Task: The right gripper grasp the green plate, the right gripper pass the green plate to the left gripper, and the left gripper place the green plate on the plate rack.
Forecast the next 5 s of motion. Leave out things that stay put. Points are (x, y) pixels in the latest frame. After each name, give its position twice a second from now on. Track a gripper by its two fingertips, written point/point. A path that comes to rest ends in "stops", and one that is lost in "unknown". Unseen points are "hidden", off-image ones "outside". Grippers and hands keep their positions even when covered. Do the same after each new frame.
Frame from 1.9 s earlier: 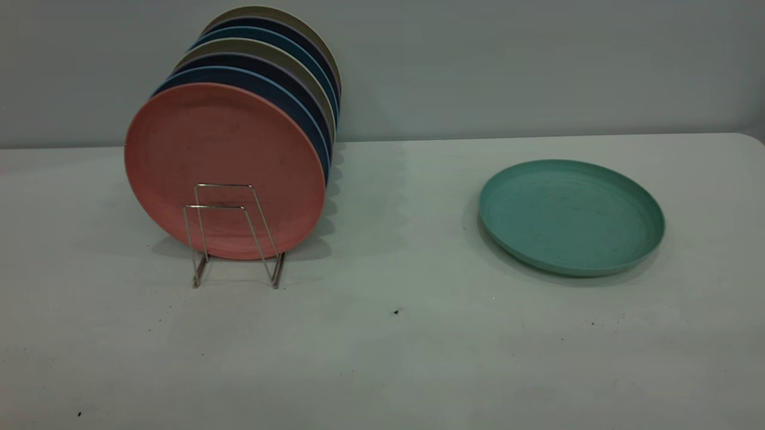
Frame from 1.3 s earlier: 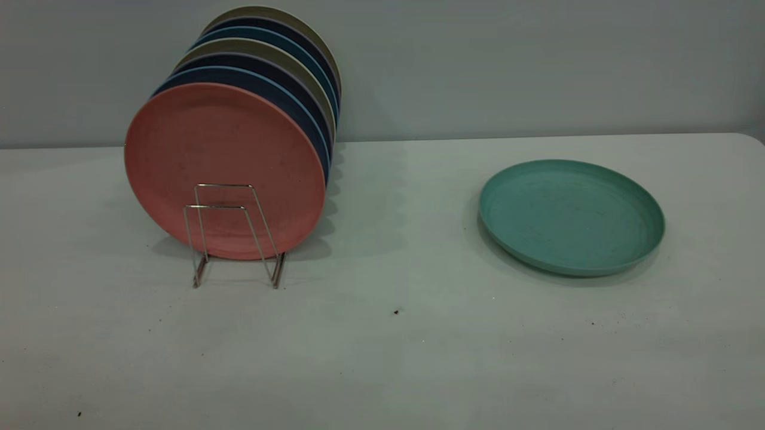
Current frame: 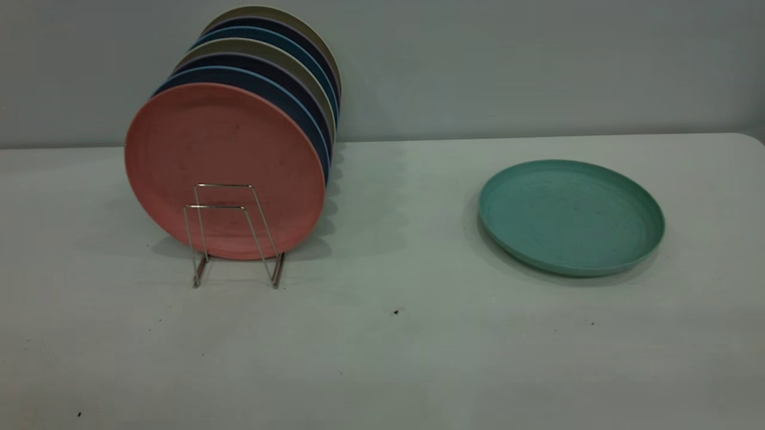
green plate: (571, 217) (571, 217) (571, 217) (571, 217) (571, 217) (562, 214) (507, 217) (464, 212) (460, 195) (456, 193) (438, 182)
robot's left gripper: outside outside outside/(28, 54) (220, 109)/(258, 107) (306, 147)/(345, 145) (306, 146)/(345, 144) (315, 154)/(354, 149) (355, 163)/(394, 156) (353, 162)/(393, 155) (338, 104)/(378, 95) (355, 161)/(395, 152)
robot's right gripper: outside outside (725, 142)/outside (668, 200)/(709, 216) (634, 232)/(666, 251) (622, 244)/(635, 253) (591, 230)/(592, 230) (536, 219)/(536, 219) (541, 195)/(542, 196) (554, 197)/(555, 198) (523, 195)/(524, 196)

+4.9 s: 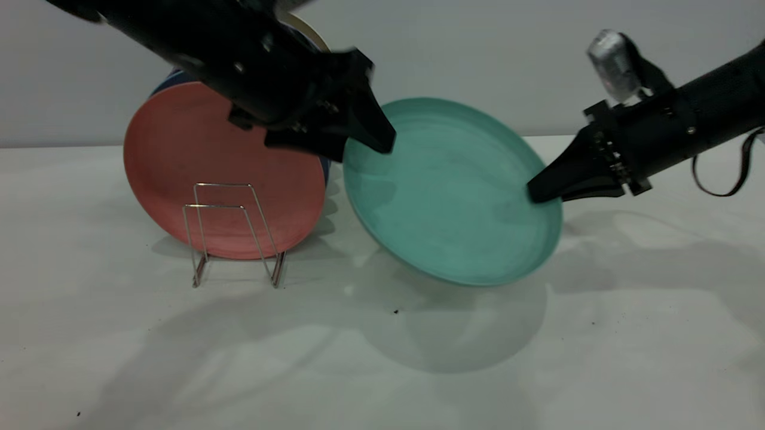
green plate: (453, 191) (362, 137) (270, 83) (183, 44) (122, 66) (132, 82) (158, 119) (176, 137) (194, 156) (212, 176) (216, 190)
robot's left gripper: (352, 154)/(392, 145) (373, 170)/(382, 168) (318, 88)/(326, 87) outside outside/(95, 5) (136, 26)/(133, 37) (154, 62)/(152, 73) (173, 101)/(172, 110) (183, 98)/(181, 124) (165, 38)/(172, 73) outside
robot's right gripper: (531, 194)/(532, 194) (507, 183)/(509, 186) (575, 27)/(590, 66) outside outside outside outside outside outside outside outside

